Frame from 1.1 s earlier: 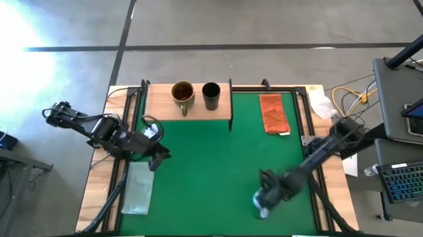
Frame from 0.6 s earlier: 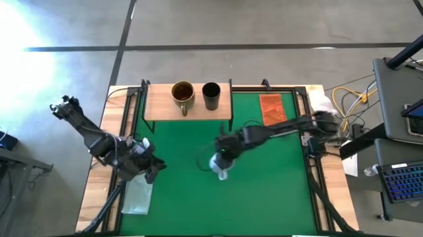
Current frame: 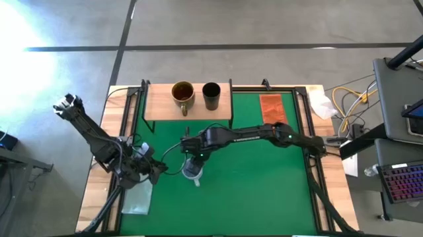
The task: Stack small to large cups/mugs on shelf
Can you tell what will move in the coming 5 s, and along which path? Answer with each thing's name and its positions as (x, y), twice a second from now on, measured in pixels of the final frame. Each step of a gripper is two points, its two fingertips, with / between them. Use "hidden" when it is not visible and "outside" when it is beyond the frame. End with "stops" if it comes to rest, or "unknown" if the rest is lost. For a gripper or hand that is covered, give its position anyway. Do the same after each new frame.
light blue mug: (192, 171) (192, 171) (192, 171) (191, 168) (191, 165) (170, 140) (156, 110) (157, 103) stops
robot's left gripper: (166, 165)/(169, 168) (167, 168)/(169, 171) (180, 162)/(183, 164) (181, 162)/(185, 164) (185, 158)/(185, 159) (158, 130)/(158, 130) (147, 97)/(147, 97) (153, 93)/(153, 93) (150, 93)/(152, 95) (147, 87)/(151, 90) (170, 106)/(168, 110)
robot's right gripper: (196, 164)/(198, 160) (195, 153)/(199, 146) (226, 126)/(231, 119) (252, 123)/(258, 118) (262, 128)/(269, 124) (260, 125)/(267, 122) (255, 125)/(262, 122) (255, 125)/(262, 122) (254, 126)/(262, 123) (254, 125)/(261, 122) (249, 125)/(252, 118)

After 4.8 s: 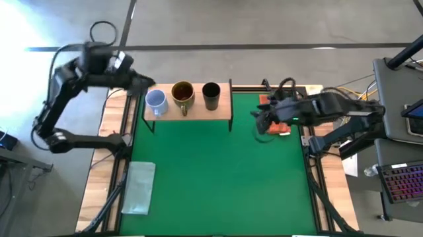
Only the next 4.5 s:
robot's left gripper: (153, 81)/(156, 83) (183, 157)/(181, 163) (183, 164)/(180, 169) (178, 156)/(177, 159) (176, 145)/(175, 148) (176, 141)/(175, 144) (177, 138)/(177, 140) (178, 141)/(179, 144) (178, 145)/(179, 147) (176, 147)/(178, 150)
robot's right gripper: (251, 114)/(257, 109) (249, 163)/(252, 155) (221, 158)/(219, 153) (222, 144)/(222, 139) (250, 138)/(248, 133) (269, 133)/(268, 128) (268, 136)/(268, 130) stops

